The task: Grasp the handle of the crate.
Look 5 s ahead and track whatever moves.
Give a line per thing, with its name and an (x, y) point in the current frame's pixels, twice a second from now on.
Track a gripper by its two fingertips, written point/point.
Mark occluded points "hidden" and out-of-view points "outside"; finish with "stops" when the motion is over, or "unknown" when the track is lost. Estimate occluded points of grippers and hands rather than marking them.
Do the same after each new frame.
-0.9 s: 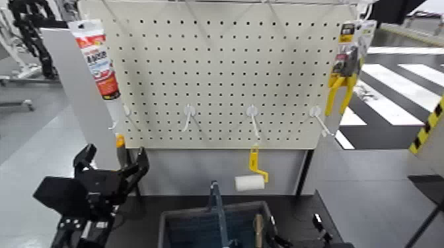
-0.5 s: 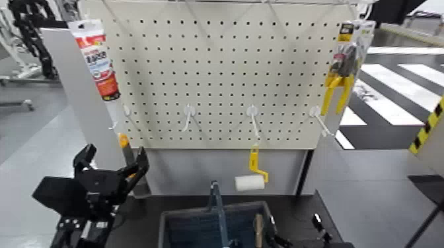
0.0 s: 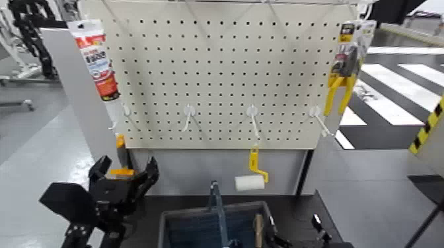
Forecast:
gray crate with blue handle: (217, 227) (217, 227) (217, 227) (217, 227) (217, 227) (217, 227) (217, 227) (217, 227) (218, 225) (224, 229) (229, 234)
left gripper: (107, 157)/(153, 158) (129, 175)/(165, 172) (154, 187)/(181, 181) (175, 204)/(193, 190) (197, 213)/(204, 192) (210, 219)/(212, 194) (214, 221)/(216, 195) (219, 223)/(223, 200) (224, 227)/(227, 206) (231, 228)/(234, 214) (237, 232)/(240, 222)

